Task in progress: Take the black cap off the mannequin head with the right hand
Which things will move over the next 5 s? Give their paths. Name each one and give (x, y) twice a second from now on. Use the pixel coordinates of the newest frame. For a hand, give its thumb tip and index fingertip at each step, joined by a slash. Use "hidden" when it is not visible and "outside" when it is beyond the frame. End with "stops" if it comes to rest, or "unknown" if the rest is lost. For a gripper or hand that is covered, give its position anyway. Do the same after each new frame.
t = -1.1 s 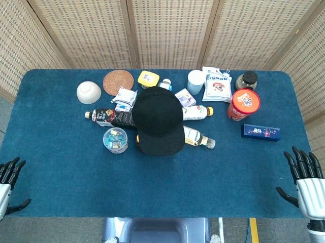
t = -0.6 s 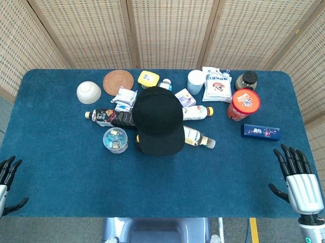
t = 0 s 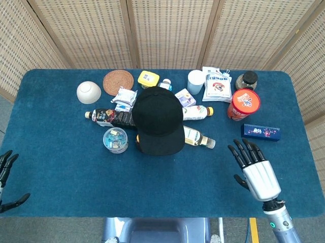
black cap: (158, 121) (158, 121) (158, 121) (158, 120) (158, 119) (159, 103) (173, 71) (192, 71) (208, 96) (209, 112) (214, 133)
left robot hand: (29, 194)/(18, 155) (29, 191)/(16, 151) (29, 191)/(16, 151) (30, 192)/(19, 152) (33, 194)/(23, 153) (35, 195)/(26, 154) (35, 195)/(27, 155) (36, 197)/(29, 156) (39, 199)/(33, 159) (37, 199)/(32, 158) (35, 198)/(27, 157)
right robot hand: (235, 176)/(229, 146) (207, 170)/(195, 145) (184, 161)/(173, 141) (170, 154)/(161, 141) (168, 151)/(160, 140) (171, 129)/(163, 120) (183, 96)/(174, 88) (195, 95)/(188, 87) (206, 116)/(199, 108) (203, 135)/(193, 120) (229, 156)/(217, 129)

